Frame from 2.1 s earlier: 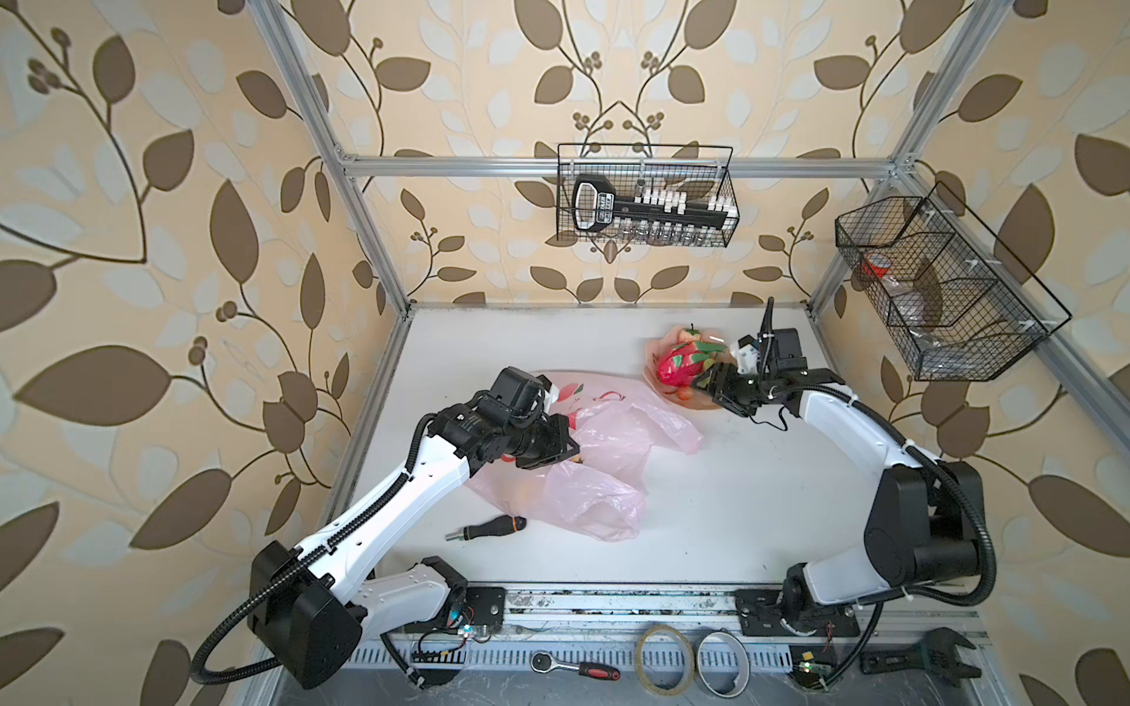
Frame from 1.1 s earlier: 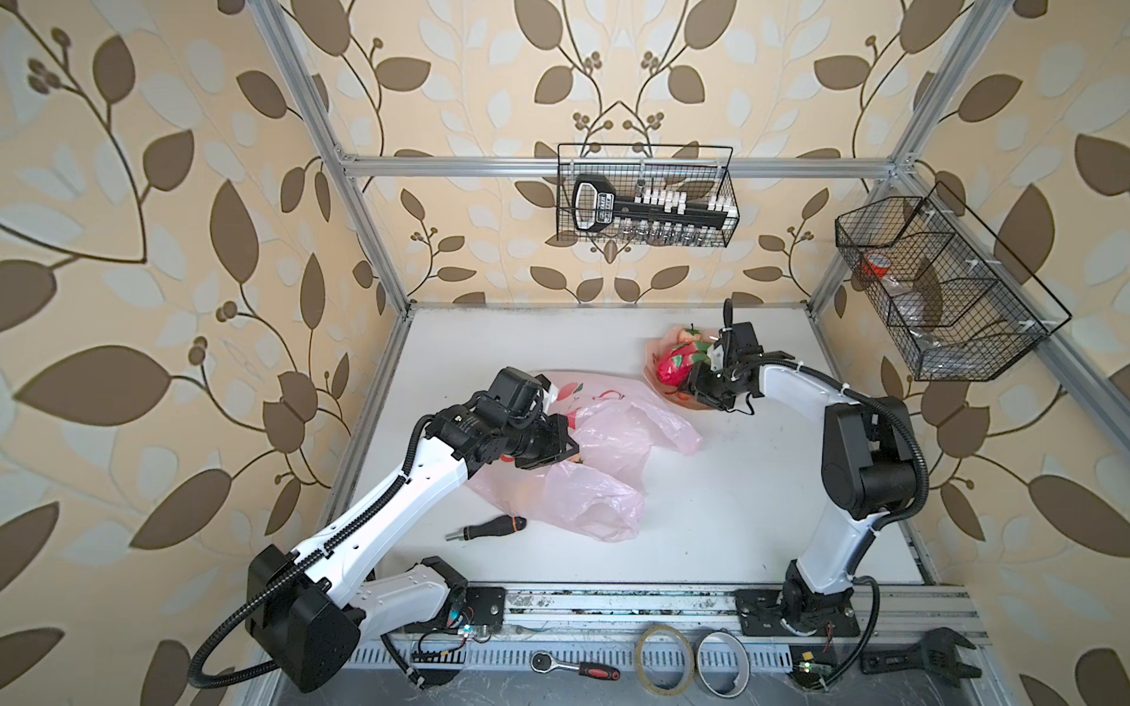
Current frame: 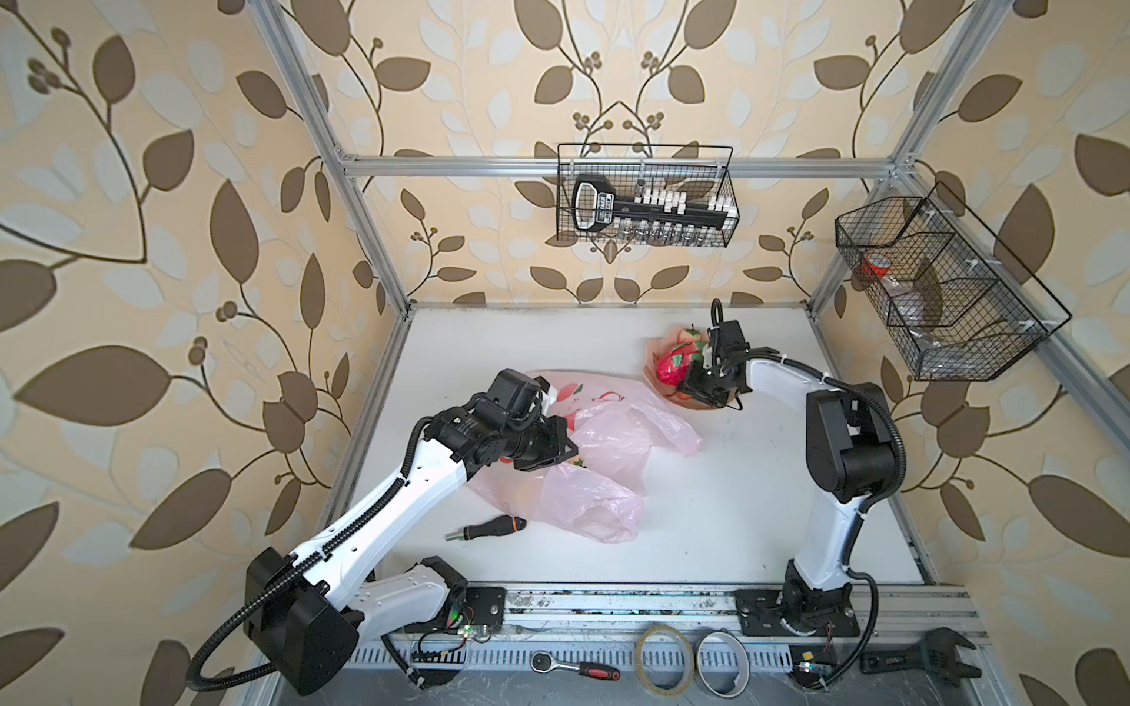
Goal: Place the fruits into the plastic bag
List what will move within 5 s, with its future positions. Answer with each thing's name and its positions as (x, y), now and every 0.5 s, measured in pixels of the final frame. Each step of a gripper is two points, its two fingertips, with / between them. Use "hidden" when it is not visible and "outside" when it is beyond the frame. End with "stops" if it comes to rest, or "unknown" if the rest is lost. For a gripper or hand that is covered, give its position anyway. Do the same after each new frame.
small red fruit with stem: (692, 383) (691, 380) (698, 382) (706, 395) (725, 410) (739, 439) (731, 472) (721, 486) (705, 490) (687, 492) (665, 492)
robot's right gripper: (679, 388)/(691, 395) (682, 376)/(695, 382) (689, 379)/(702, 385) (701, 392)/(713, 398) (719, 404)/(730, 412) (734, 435)/(744, 443) (728, 470)/(736, 478) (722, 481)/(728, 489) (705, 486)/(708, 496) (688, 487)/(691, 497) (664, 489)/(667, 498)

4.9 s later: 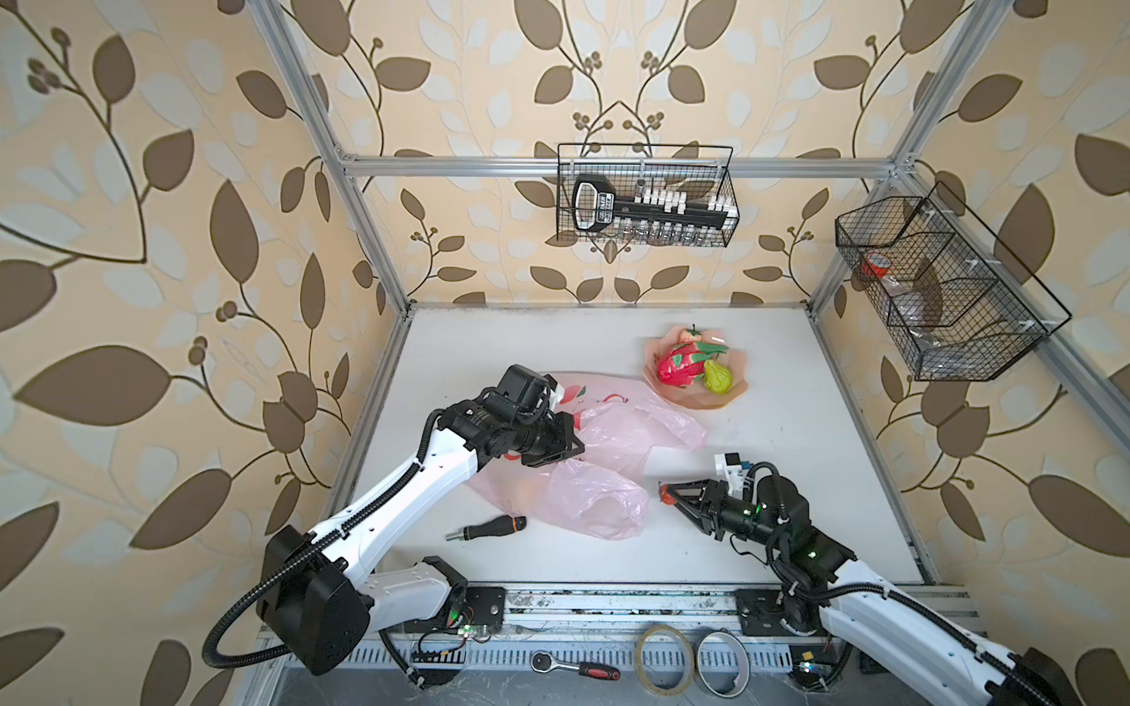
small red fruit with stem: (669, 494) (654, 485) (636, 473) hidden hidden hidden hidden hidden hidden hidden hidden
robot's right gripper: (669, 490)/(672, 500) (655, 483)/(658, 493) (625, 466)/(628, 475) (573, 460)/(577, 470) (537, 461)/(541, 471) (532, 466)/(540, 481) (544, 461)/(552, 477) (562, 463)/(570, 480) (593, 466)/(599, 484) (627, 470)/(634, 490) (667, 467)/(673, 492)

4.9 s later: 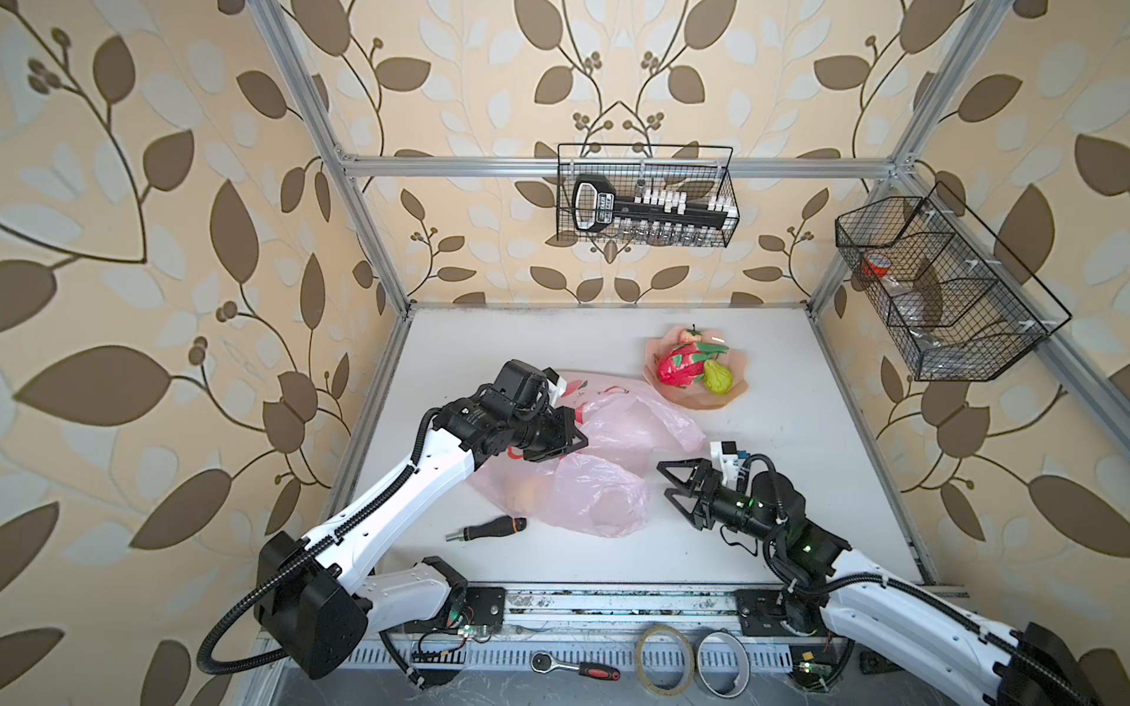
robot's right gripper: (659, 467)/(666, 492) (694, 465)/(698, 493) (696, 473)/(705, 503) (699, 456)/(718, 484) (704, 408)/(736, 424) (718, 403)/(760, 410) (719, 394)/(762, 396) (703, 386)/(744, 382) (697, 382)/(736, 374) stops

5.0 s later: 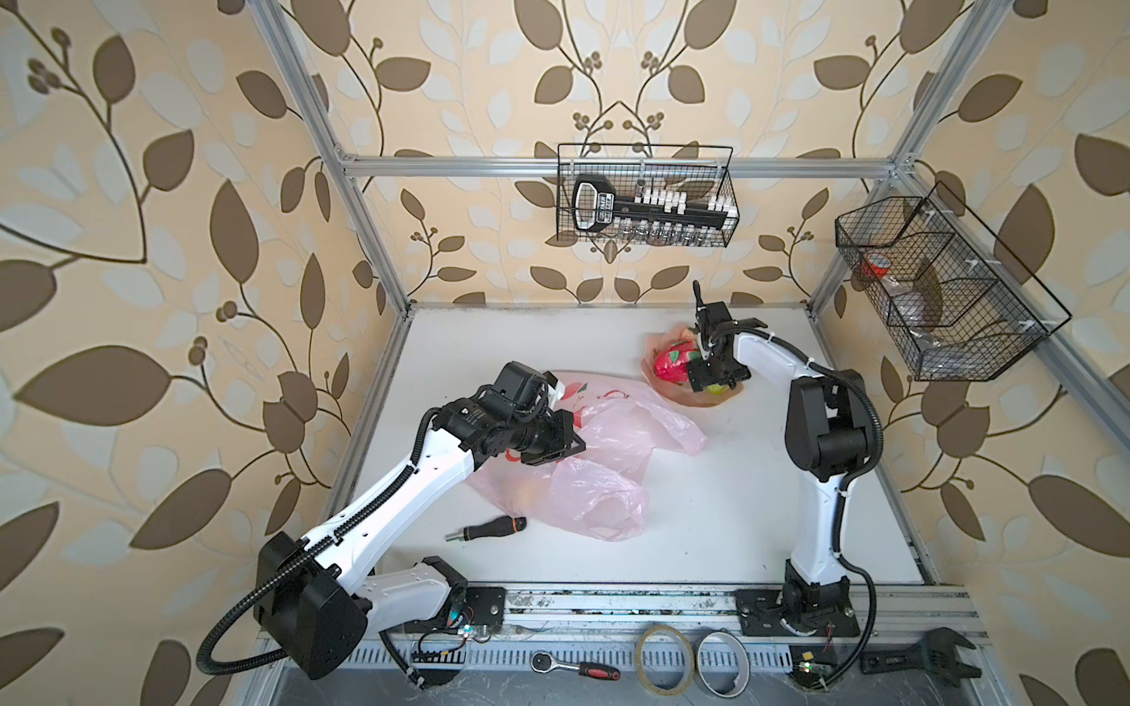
green pear: (717, 378) (715, 375) (718, 364) (721, 359) (725, 375) (727, 410) (722, 452) (716, 481) (710, 496) (701, 501) (682, 503)
robot's right gripper: (697, 386)/(730, 378) (700, 384)/(724, 378) (707, 366)/(732, 361) (711, 357)/(737, 355) (711, 375)/(736, 374) (715, 410)/(738, 415) (709, 445)/(726, 454) (704, 474)/(715, 486) (702, 489)/(708, 502) (695, 490)/(699, 504) (673, 496)/(679, 512)

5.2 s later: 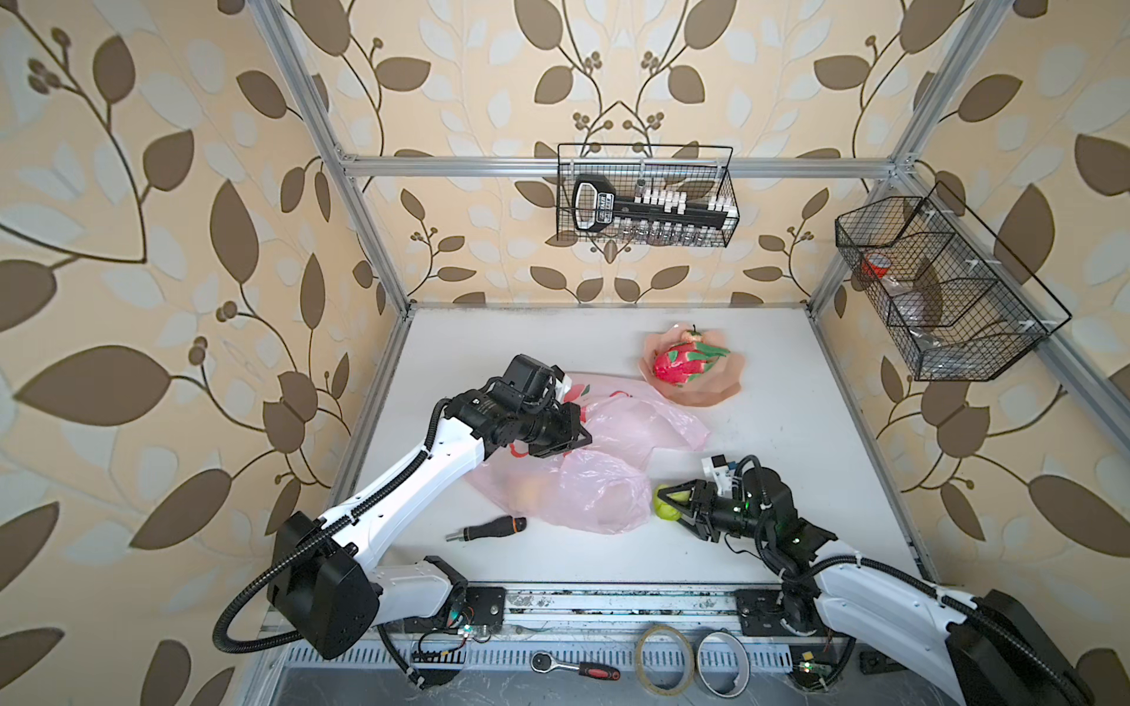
green pear: (671, 503) (648, 477) (611, 459) hidden hidden hidden hidden hidden hidden hidden hidden
robot's right gripper: (660, 496)/(667, 511) (631, 468)/(637, 483) (594, 453)/(601, 467) (565, 440)/(572, 456) (548, 424)/(557, 445) (547, 418)/(560, 447) (557, 426)/(570, 455) (574, 437)/(586, 467) (590, 443)/(601, 473) (612, 455)/(623, 484) (651, 459)/(661, 489)

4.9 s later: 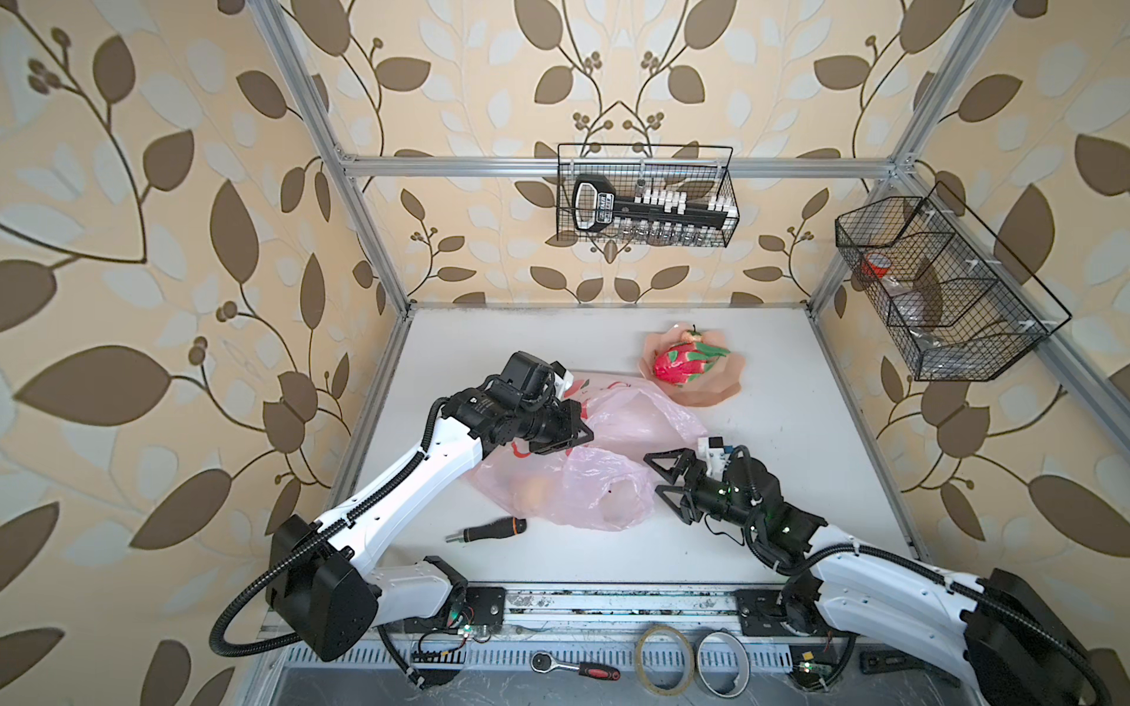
robot's left gripper: (591, 437)/(593, 436) (591, 437)/(593, 436) (591, 437)/(593, 436) (590, 439)/(592, 439) (589, 442)/(591, 441) (587, 444)/(589, 444) (584, 449)/(586, 448) (581, 448)/(584, 447) (579, 452)/(581, 451) stops
robot's right gripper: (646, 459)/(657, 489) (682, 458)/(689, 489) (692, 467)/(703, 499) (706, 436)/(718, 470) (710, 384)/(727, 416) (707, 362)/(731, 392) (709, 335)/(740, 353) (694, 328)/(726, 339) (687, 327)/(719, 336) (682, 329)/(714, 337) (677, 328)/(709, 335)

